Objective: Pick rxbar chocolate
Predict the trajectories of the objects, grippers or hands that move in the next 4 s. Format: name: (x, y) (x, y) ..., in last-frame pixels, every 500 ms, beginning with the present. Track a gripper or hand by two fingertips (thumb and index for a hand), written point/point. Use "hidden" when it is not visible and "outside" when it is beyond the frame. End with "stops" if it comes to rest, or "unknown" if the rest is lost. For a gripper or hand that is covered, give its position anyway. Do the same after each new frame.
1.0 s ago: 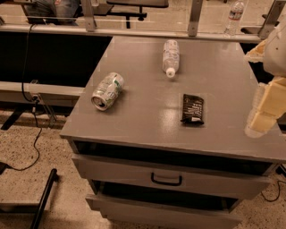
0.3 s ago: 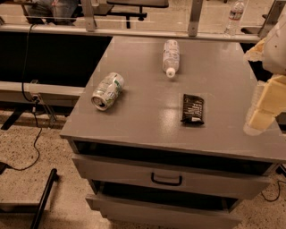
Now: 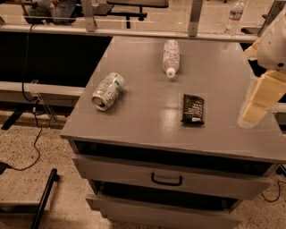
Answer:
black chocolate RXBAR: (193, 110) (193, 110) (193, 110) (193, 110) (193, 110) (193, 110) (192, 109) (192, 106) (195, 99)
robot gripper: (245, 125)/(245, 54) (227, 121)/(227, 61) (217, 123)/(210, 68) (209, 125)/(197, 75) (202, 125)/(193, 83) (196, 126)/(188, 91) (192, 123)/(186, 94) (192, 117)/(187, 96) (195, 111)/(189, 89)
human hand: (51, 7)/(56, 6) (52, 7)/(60, 9) (52, 7)/(61, 10) (50, 7)/(58, 10) (49, 8)/(57, 11) (47, 9)/(55, 11) stops

